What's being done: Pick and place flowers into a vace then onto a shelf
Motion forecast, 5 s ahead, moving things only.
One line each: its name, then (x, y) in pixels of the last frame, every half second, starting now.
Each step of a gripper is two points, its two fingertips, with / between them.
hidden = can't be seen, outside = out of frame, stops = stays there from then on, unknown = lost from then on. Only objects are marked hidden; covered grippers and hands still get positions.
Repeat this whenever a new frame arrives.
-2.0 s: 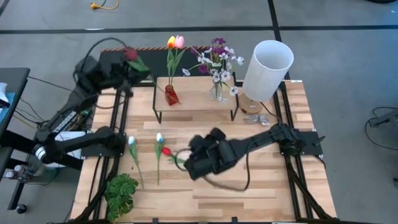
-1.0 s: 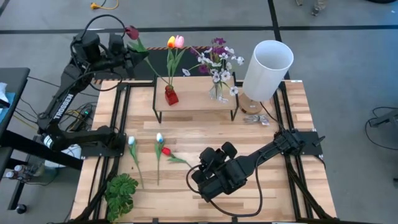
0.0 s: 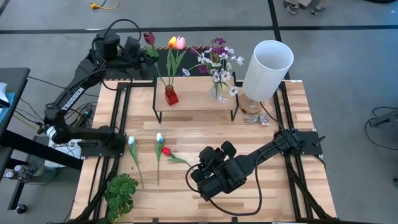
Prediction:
dark red tulip: (155, 60) (159, 61) (162, 66) (162, 66) (159, 65) (157, 65) (155, 65) (152, 67) stops
robot's left gripper: (159, 58)/(159, 58) (163, 58)/(163, 58) (165, 64)/(165, 64) (164, 63)/(166, 65) (162, 66)/(165, 70) (161, 69)/(164, 75) (156, 66)/(160, 72) (146, 67)/(151, 73) (143, 69)/(148, 75) (152, 71)/(157, 76) (150, 74)/(153, 80)
robot's right gripper: (201, 158)/(208, 152) (201, 157)/(207, 151) (200, 157)/(206, 151) (199, 159)/(205, 153) (200, 160)/(206, 154) (200, 160)/(206, 154) (200, 161)/(206, 155) (201, 162)/(207, 156) (201, 163)/(207, 157) (202, 165)/(208, 159) (205, 166)/(211, 160)

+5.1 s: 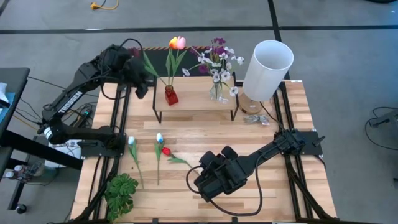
dark red tulip: (149, 70) (142, 76) (143, 75) (149, 71) (144, 77) stops
bright red tulip: (184, 164) (184, 164) (184, 164) (184, 164) (184, 164) (184, 164) (184, 163) (186, 162) (179, 133) (173, 103) (170, 92)
robot's left gripper: (149, 77)/(152, 82) (138, 97)/(141, 102) (130, 96)/(133, 101) (125, 84)/(130, 90) (119, 93)/(123, 98) (119, 103)/(121, 109) (119, 104)/(121, 110) (119, 104)/(121, 110) (126, 110)/(126, 116) (145, 97)/(143, 103) (158, 94)/(156, 101)
robot's right gripper: (205, 167)/(211, 161) (198, 173)/(202, 166) (190, 166)/(193, 159) (188, 164)/(190, 156) (181, 160)/(184, 153) (183, 166)/(185, 159) (184, 164)/(186, 158) (184, 160)/(184, 158) (181, 152)/(181, 152) (173, 104)/(174, 104) (166, 85)/(166, 85)

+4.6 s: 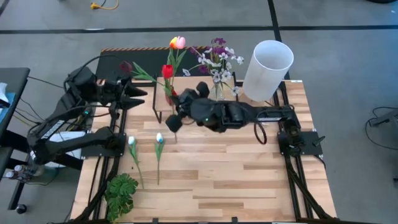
bright red tulip: (170, 97) (170, 91) (170, 85) (170, 83) (167, 89) (165, 95) (165, 97) (167, 96) (167, 94) (166, 84) (168, 76)
robot's left gripper: (147, 94)/(144, 101) (161, 91)/(161, 98) (167, 89)/(169, 97) (166, 90)/(169, 97) (170, 93)/(172, 100) (171, 99)/(173, 106) (174, 101)/(176, 106) (174, 101)/(174, 101) (172, 97)/(172, 97) (164, 80)/(164, 80) (169, 72)/(169, 72)
robot's right gripper: (171, 97)/(171, 97) (167, 84)/(167, 84) (170, 81)/(170, 81) (169, 82)/(169, 82) (168, 86)/(168, 86) (166, 94)/(166, 94) (165, 99)/(165, 99) (168, 97)/(169, 96) (174, 99)/(176, 95) (207, 129)/(213, 122) (220, 134)/(226, 129)

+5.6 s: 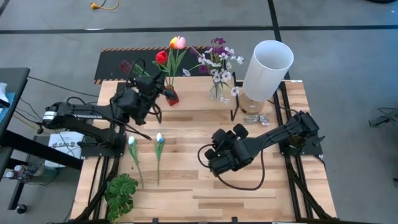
bright red tulip: (166, 72) (165, 67) (166, 69) (171, 70) stops
robot's left gripper: (165, 69)/(165, 69) (164, 67)/(164, 67) (165, 73)/(165, 73) (166, 74)/(170, 74) (161, 76)/(168, 78) (175, 117)/(176, 123) (149, 143)/(151, 149) (146, 144)/(152, 147) (155, 156)/(161, 158) stops
robot's right gripper: (216, 137)/(221, 133) (214, 140)/(219, 136) (212, 142)/(217, 138) (212, 143)/(217, 139) (213, 144)/(218, 139) (210, 149)/(213, 144) (186, 160)/(189, 155) (203, 161)/(207, 157) (213, 174)/(216, 169) stops

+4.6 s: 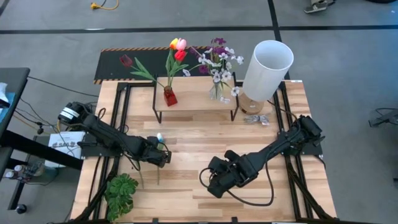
white and blue tulip: (159, 154) (159, 154) (161, 151) (153, 117) (146, 83) (152, 75) (159, 67) (161, 67) (162, 69) (161, 75) (161, 82)
robot's left gripper: (156, 158)/(162, 158) (156, 159)/(163, 160) (159, 158)/(159, 159) (175, 139)/(175, 139) (147, 87)/(147, 87) (157, 78)/(157, 78) (161, 70)/(161, 70) (161, 66)/(161, 66) (162, 71)/(162, 71) (163, 73)/(163, 73) (161, 75)/(167, 77)
robot's right gripper: (213, 176)/(216, 171) (213, 175)/(215, 170) (213, 174)/(215, 169) (227, 177)/(228, 173) (225, 179)/(226, 177) (221, 178)/(222, 176) stops

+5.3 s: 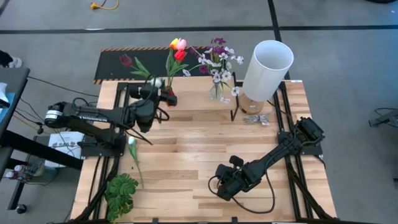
white and blue tulip: (135, 157) (135, 157) (135, 157) (135, 157) (135, 157) (135, 157) (135, 157) (135, 155) (142, 136) (151, 112) (155, 105)
robot's left gripper: (156, 78)/(164, 79) (155, 84)/(164, 86) (160, 101)/(166, 105) (145, 151)/(150, 154) (131, 156)/(138, 156) (133, 162)/(140, 161) (134, 163)/(141, 162) (138, 160)/(138, 160) (154, 155)/(154, 155) (158, 117)/(158, 117) (160, 106)/(160, 106)
robot's right gripper: (221, 178)/(222, 176) (221, 181)/(222, 179) (221, 181)/(222, 179) (222, 183)/(223, 181) (217, 186)/(218, 183) stops

